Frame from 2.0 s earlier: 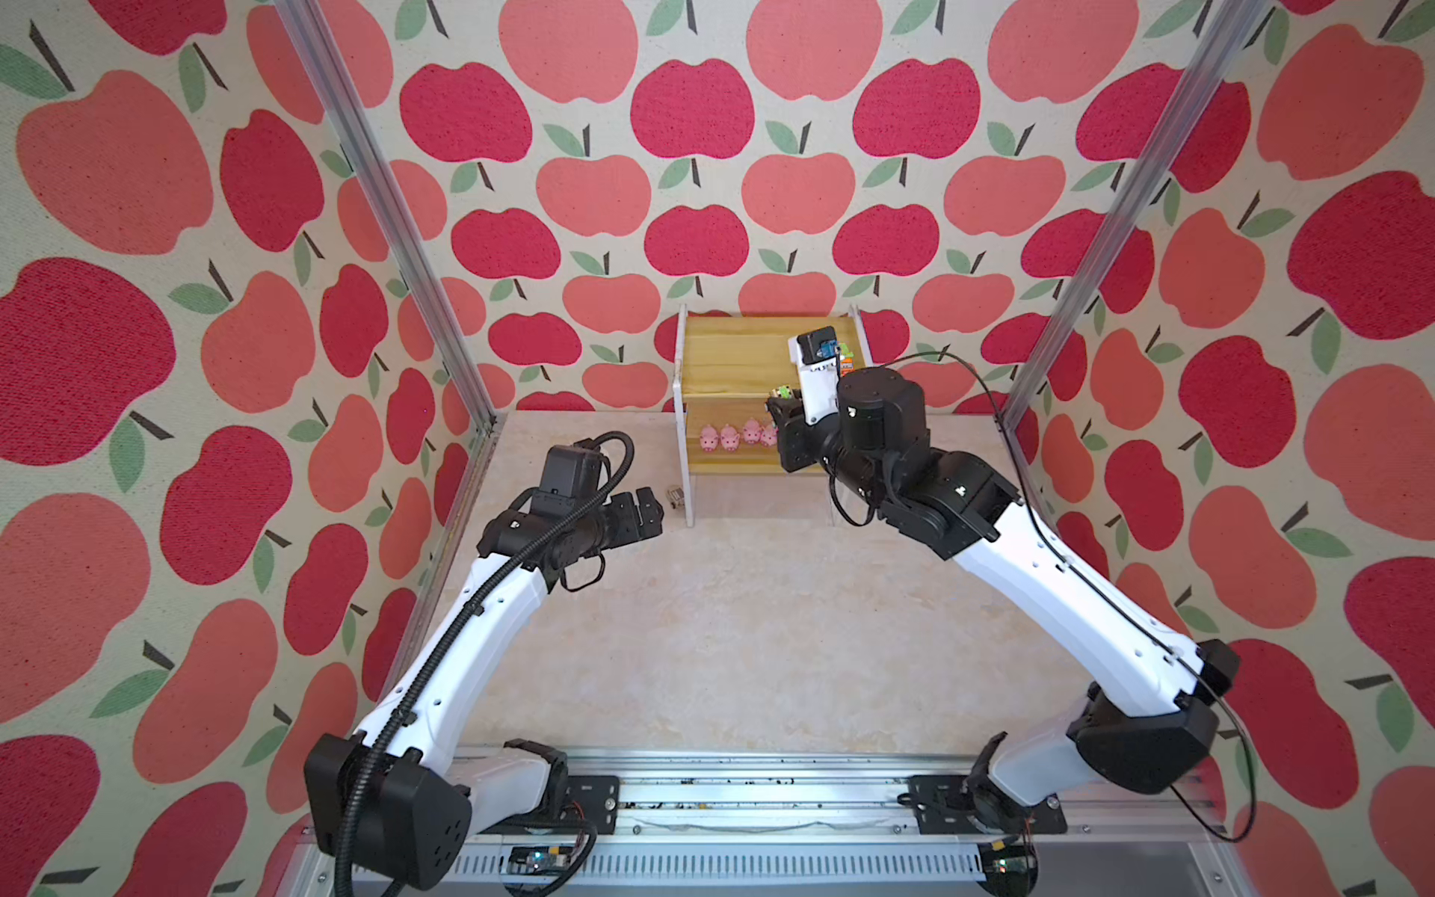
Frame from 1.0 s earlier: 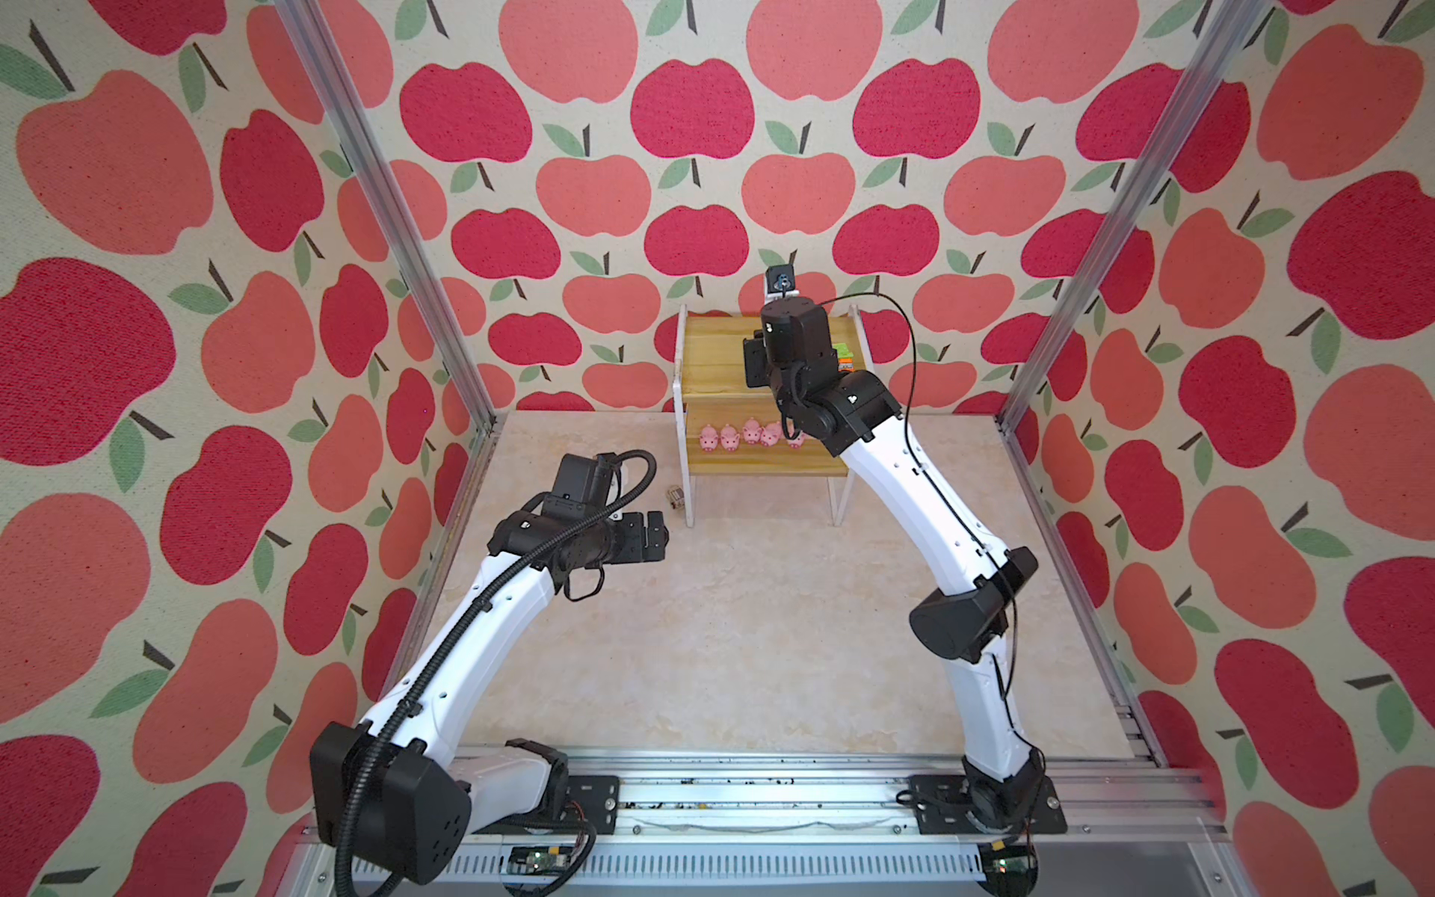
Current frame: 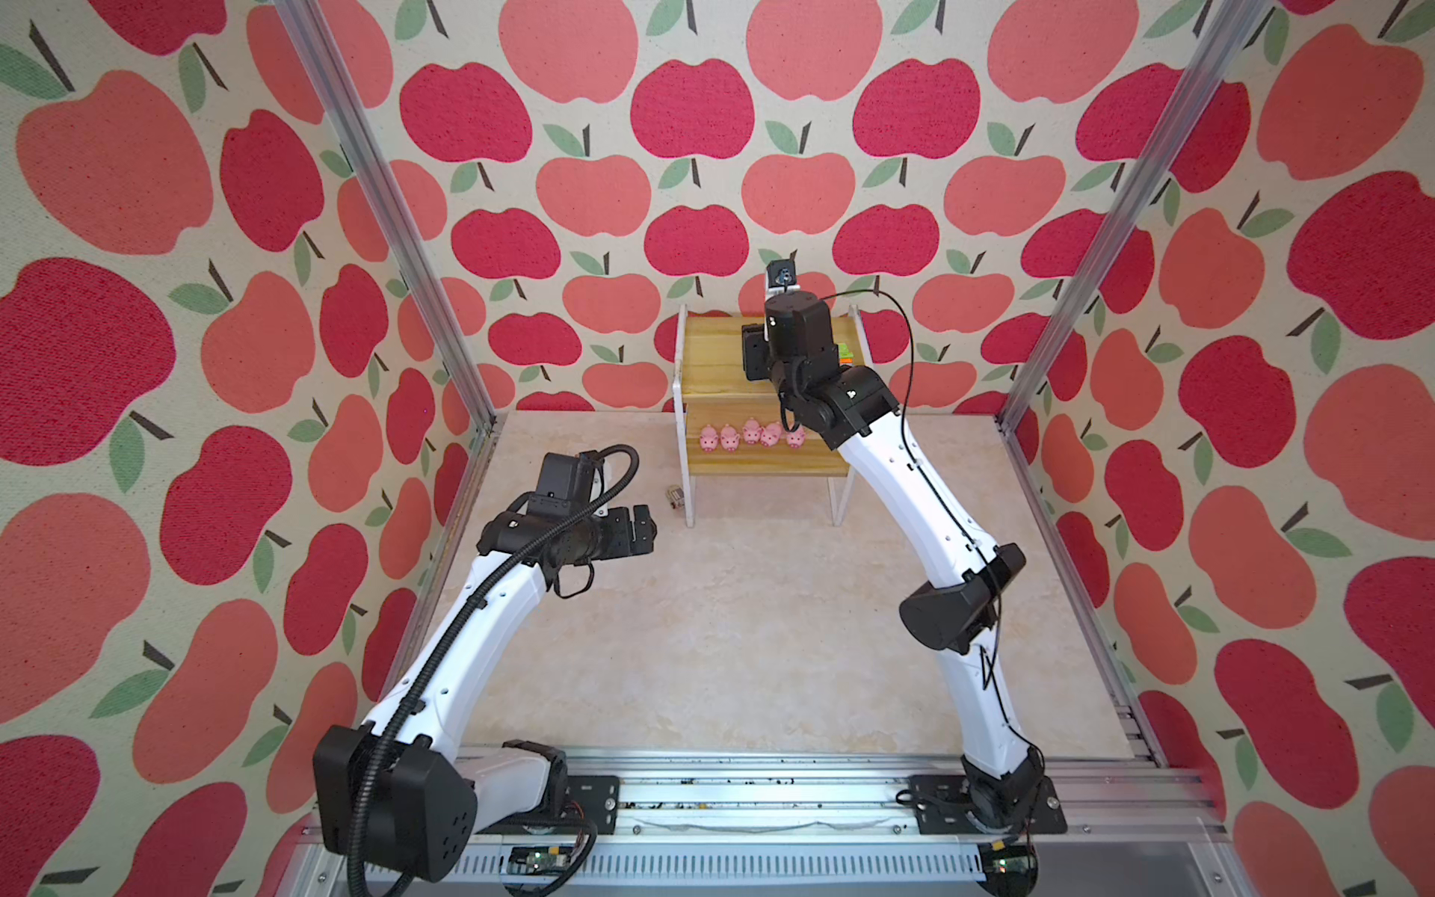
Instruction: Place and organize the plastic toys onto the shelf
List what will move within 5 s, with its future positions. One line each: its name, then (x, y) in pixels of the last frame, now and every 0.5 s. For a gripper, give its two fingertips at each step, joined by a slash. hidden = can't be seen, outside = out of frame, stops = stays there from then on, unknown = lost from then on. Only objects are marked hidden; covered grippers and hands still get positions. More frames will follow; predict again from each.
pink and blue toy car: hidden hidden (576, 498) (576, 498) (585, 520) hidden hidden hidden hidden (767, 597) (766, 594)
robot's left gripper: (600, 538)/(655, 530) (552, 530)/(600, 502) (558, 506)/(593, 480) (567, 501)/(583, 488) (579, 521)/(591, 515) (698, 608)/(711, 612) (768, 617)/(778, 634) (751, 609)/(768, 643) (732, 581)/(756, 609) (686, 589)/(730, 615) (651, 577)/(706, 585)
robot's right gripper: (750, 329)/(787, 324) (727, 444)/(769, 415) (736, 603)/(762, 565) (745, 587)/(773, 552) (772, 565)/(804, 533) (849, 530)/(888, 517) (886, 553)/(927, 544) (881, 562)/(923, 551) (846, 600)/(881, 582) (775, 629)/(806, 608) (752, 608)/(779, 594)

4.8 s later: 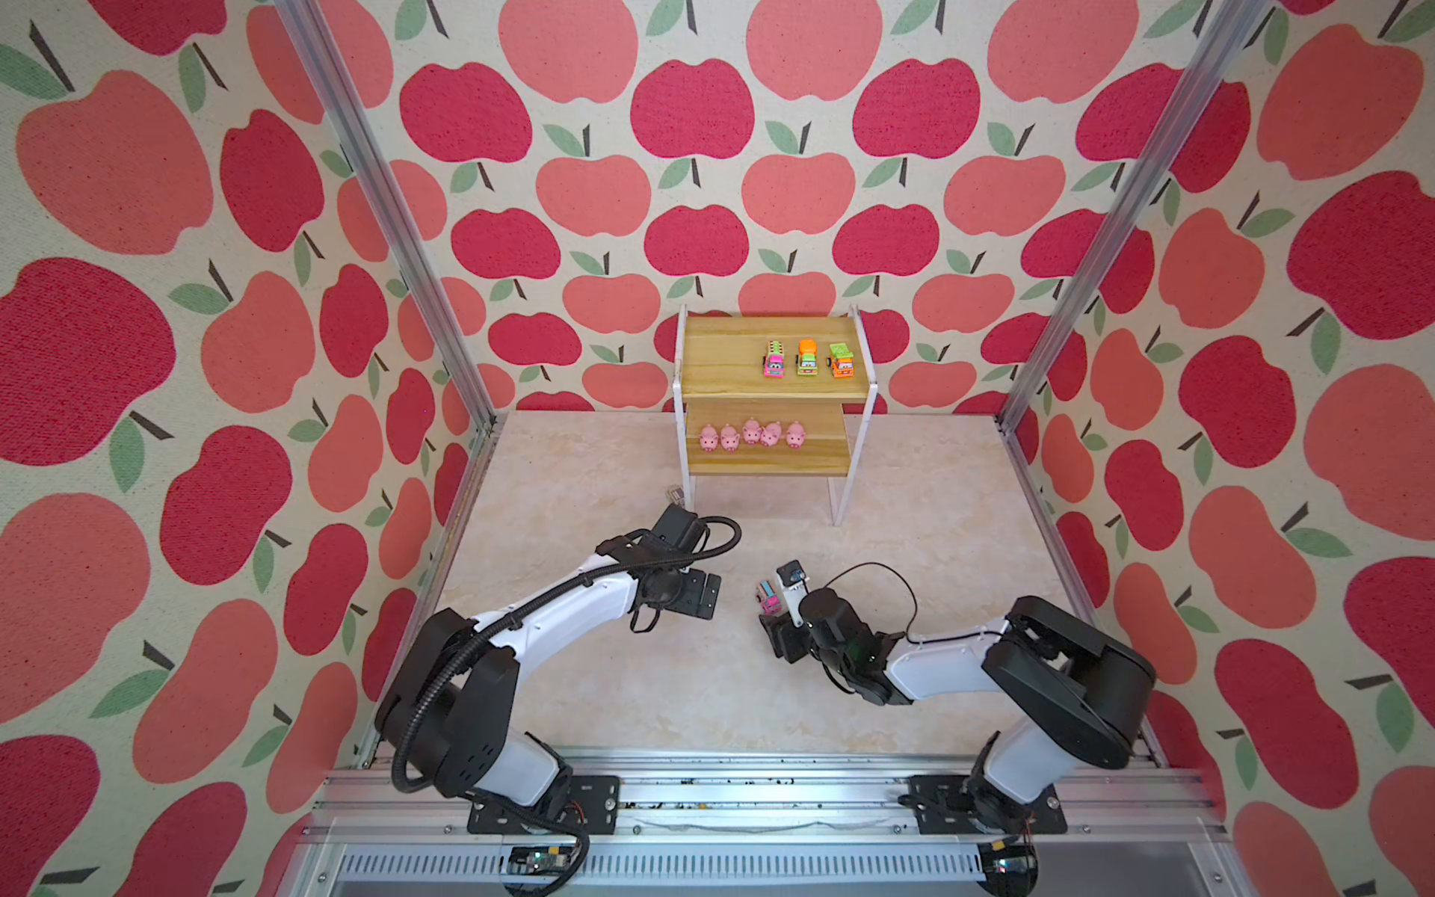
pink and blue toy car: (767, 597) (760, 584) (735, 545) hidden hidden hidden hidden hidden hidden (744, 366) (744, 366)
robot's left gripper: (658, 587)/(711, 600) (642, 567)/(697, 571) (612, 525)/(670, 525) (612, 540)/(668, 540) (617, 542)/(671, 542) (618, 541)/(672, 541) (617, 539)/(671, 539) (585, 541)/(635, 523) (616, 509)/(652, 482) (644, 491)/(679, 467) (657, 505)/(687, 486)
robot's right gripper: (761, 618)/(792, 601) (753, 593)/(764, 587) (729, 455)/(745, 447) (701, 360)/(718, 356) (722, 350)/(739, 348) (740, 349)/(756, 349) (721, 354)/(757, 352) (697, 353)/(748, 336) (796, 575)/(832, 552) (805, 598)/(838, 575) (809, 595)/(842, 574)

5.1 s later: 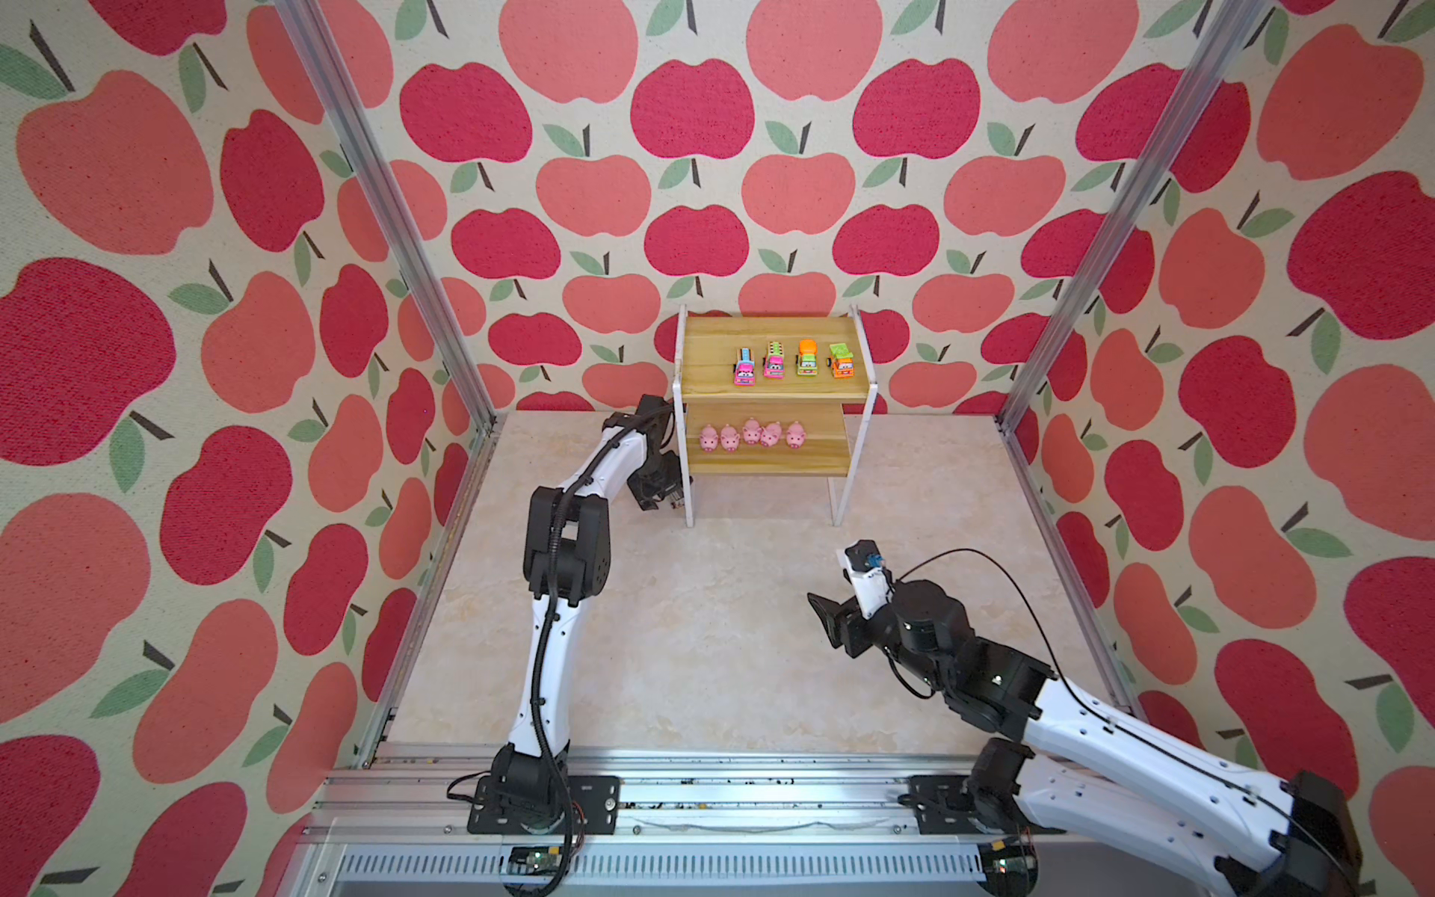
green toy truck with grey top: (673, 498) (657, 511) (621, 588) hidden hidden hidden hidden (749, 603) (749, 603) (745, 601) (721, 523)
robot's left gripper: (658, 506)/(686, 489) (651, 515)/(663, 508) (614, 589)/(629, 582) (736, 632)/(751, 639) (750, 620)/(763, 640) (724, 614)/(749, 653) (707, 592)/(737, 623) (681, 587)/(720, 610) (635, 551)/(690, 555) (625, 546)/(680, 548) (600, 523)/(657, 520)
robot's right gripper: (809, 596)/(843, 575) (810, 595)/(844, 574) (827, 571)/(862, 555) (901, 542)/(940, 540) (909, 554)/(949, 551) (896, 560)/(935, 555) (867, 586)/(901, 576) (780, 631)/(807, 608) (745, 625)/(773, 605) (733, 602)/(746, 593) (704, 542)/(718, 533)

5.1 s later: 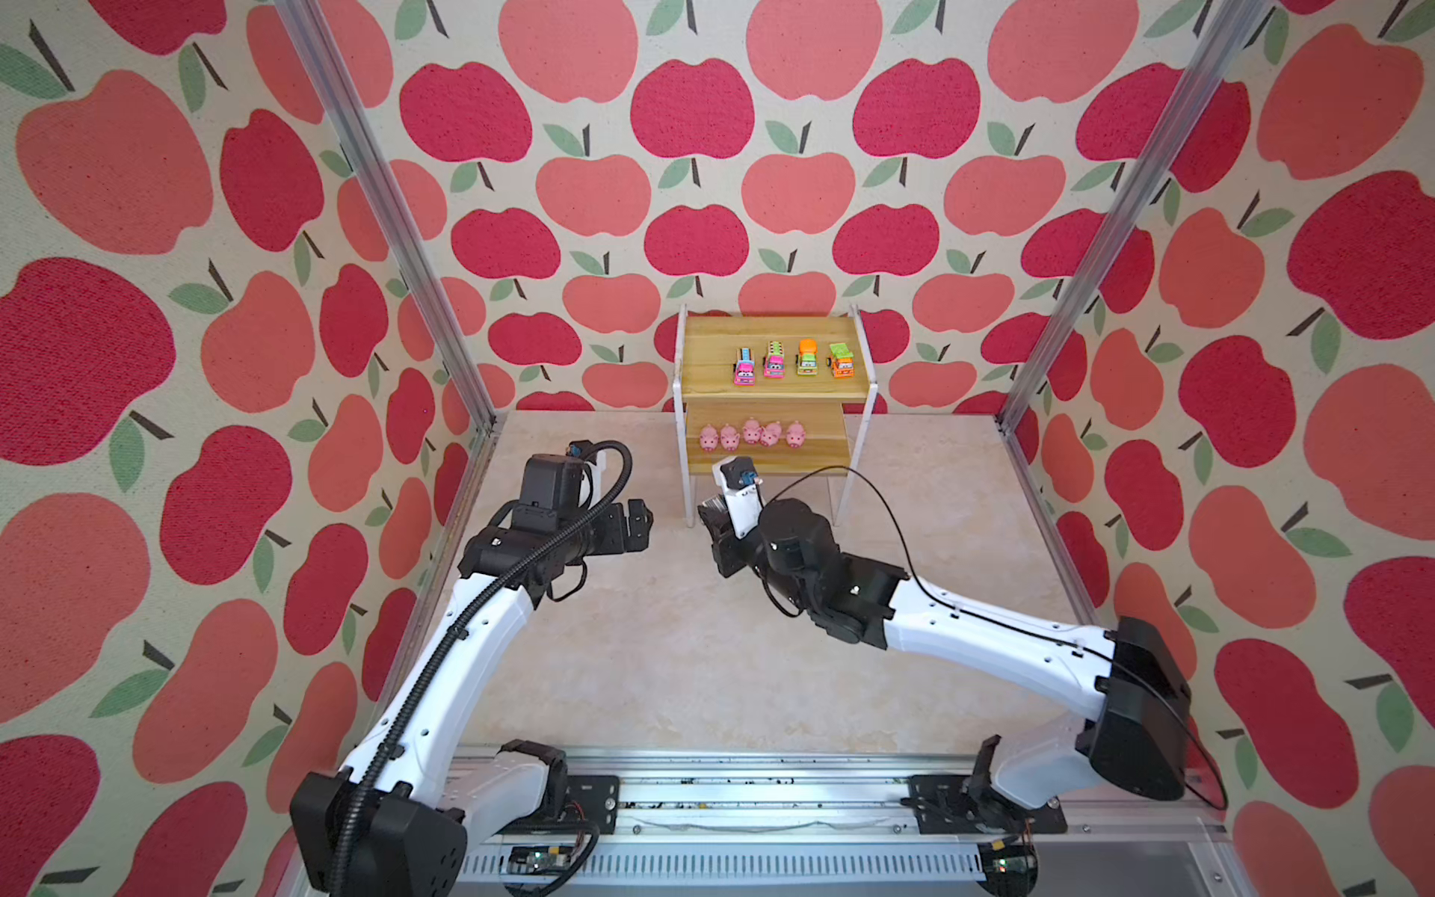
green toy truck with grey top: (717, 511) (715, 386) hidden hidden hidden hidden hidden hidden hidden (706, 363) (706, 363)
robot's left gripper: (595, 522)/(652, 518) (592, 524)/(648, 517) (600, 530)/(656, 524) (605, 528)/(659, 523) (607, 529)/(661, 524) (607, 529)/(662, 524) (607, 530)/(662, 524) (607, 530)/(662, 524) (595, 529)/(649, 521) (514, 532)/(572, 512) (539, 552)/(592, 546)
robot's right gripper: (701, 512)/(715, 503) (678, 369)/(697, 365) (677, 353)/(695, 350) (694, 342)/(712, 340) (697, 338)/(714, 336) (697, 344)/(713, 343) (693, 347)/(710, 346) (687, 340)/(715, 338) (688, 305)/(746, 293) (976, 435)/(1058, 439) (932, 563)/(992, 566)

